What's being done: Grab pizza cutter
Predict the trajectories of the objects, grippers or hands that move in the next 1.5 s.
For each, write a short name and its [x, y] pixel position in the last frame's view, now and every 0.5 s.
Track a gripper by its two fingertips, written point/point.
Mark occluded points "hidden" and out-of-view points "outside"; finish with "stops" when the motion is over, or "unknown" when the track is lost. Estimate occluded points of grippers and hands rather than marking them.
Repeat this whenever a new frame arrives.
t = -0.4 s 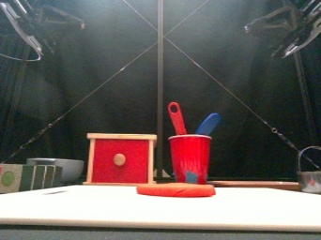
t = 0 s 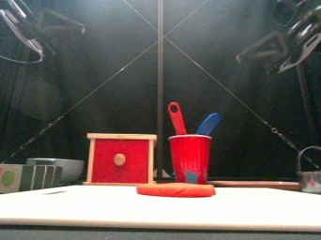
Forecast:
left gripper: [83, 31]/[76, 42] [87, 38]/[80, 46] [88, 42]/[81, 49] [87, 45]/[81, 51]
right gripper: [238, 59]/[246, 66] [226, 100]/[225, 99] [219, 117]/[210, 115] [215, 127]/[206, 121]

